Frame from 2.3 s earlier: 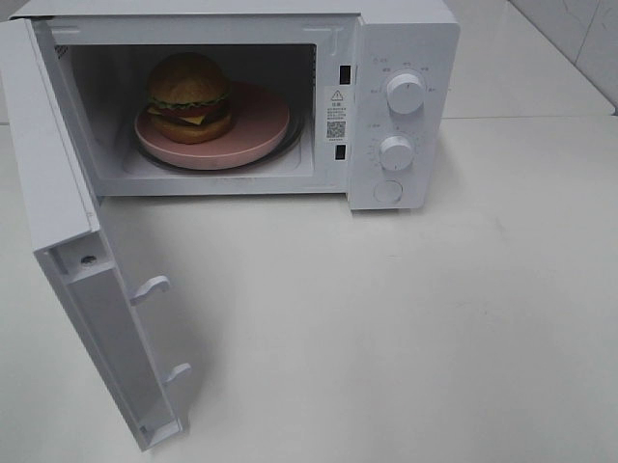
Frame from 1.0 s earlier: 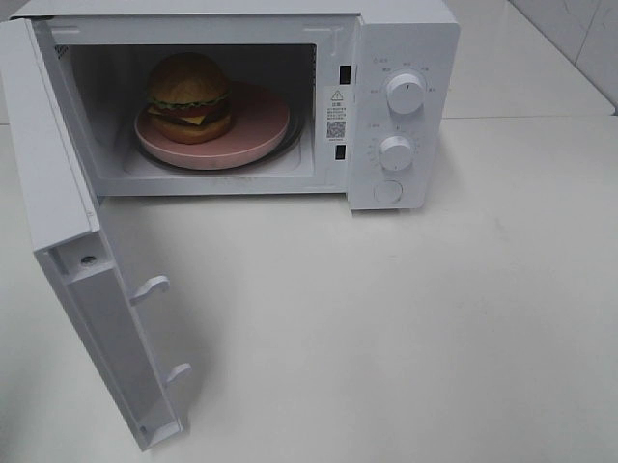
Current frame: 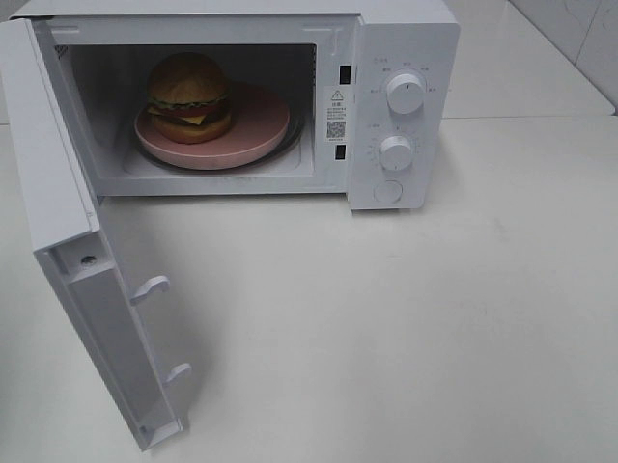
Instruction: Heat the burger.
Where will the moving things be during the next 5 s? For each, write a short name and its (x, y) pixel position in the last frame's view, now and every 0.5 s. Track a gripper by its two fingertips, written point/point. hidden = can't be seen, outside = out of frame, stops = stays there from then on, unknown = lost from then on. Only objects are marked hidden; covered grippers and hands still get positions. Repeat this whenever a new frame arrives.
white microwave door: (82, 234) (82, 234) (82, 234) (120, 209) (177, 152) (190, 130) (192, 122) stops
left gripper: outside outside outside (70, 171)/(73, 182) (131, 141)/(135, 152) (193, 118)/(198, 129) (241, 103)/(246, 114) (274, 94)/(279, 104) (275, 104)/(286, 115) (269, 119)/(286, 130) (267, 138)/(288, 152)

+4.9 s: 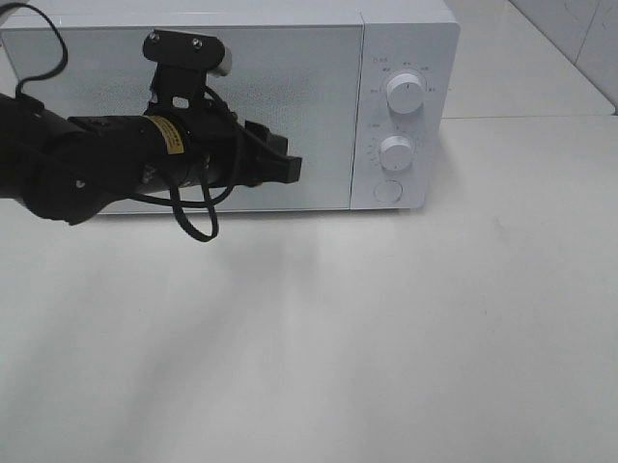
left gripper: (265, 130)/(286, 143) (198, 180)/(207, 196) (111, 232)/(105, 251) outside outside outside outside outside outside outside outside

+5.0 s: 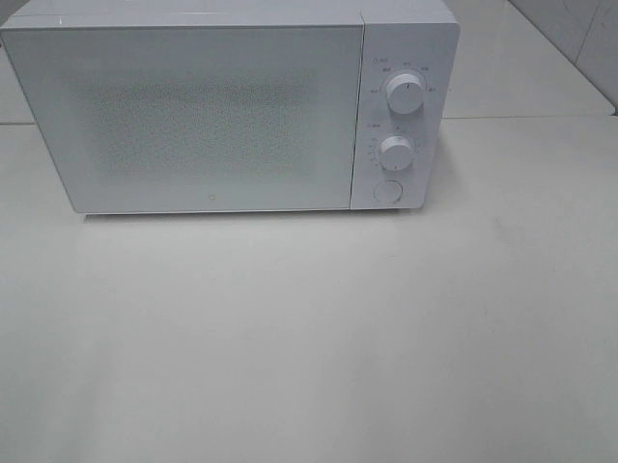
right gripper: outside outside outside outside outside outside outside outside (490, 177)/(571, 182) (444, 170)/(520, 174) (398, 163)/(469, 166)

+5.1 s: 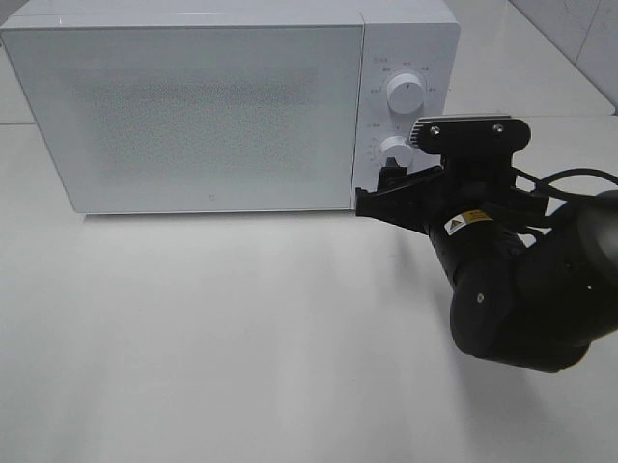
right gripper: (389, 162)/(459, 164) (374, 143)/(442, 146) (362, 146)/(429, 148) (358, 150)/(424, 151) (362, 149)/(422, 150) (379, 148)/(412, 151) (381, 147)/(411, 154) (388, 143)/(403, 160) (395, 139)/(395, 165) (399, 136)/(390, 169) (397, 137)/(390, 170)

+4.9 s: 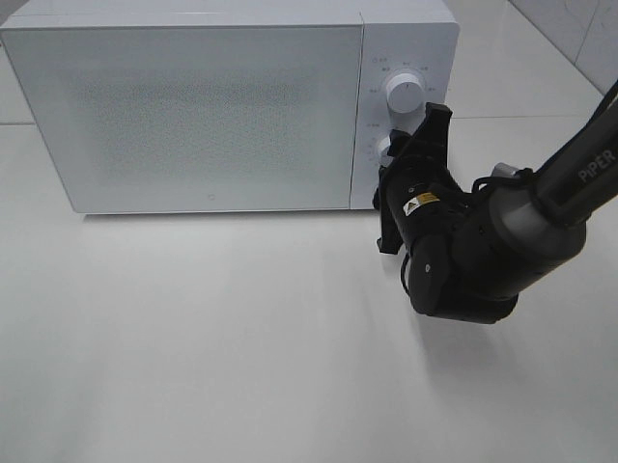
right gripper: (399, 136)/(390, 169) (392, 140)/(390, 177) (384, 145)/(390, 185) (415, 144)/(397, 173) (396, 227)/(386, 270) (427, 312)/(410, 359) (488, 304)/(489, 340) (524, 300)/(536, 328) outside outside outside

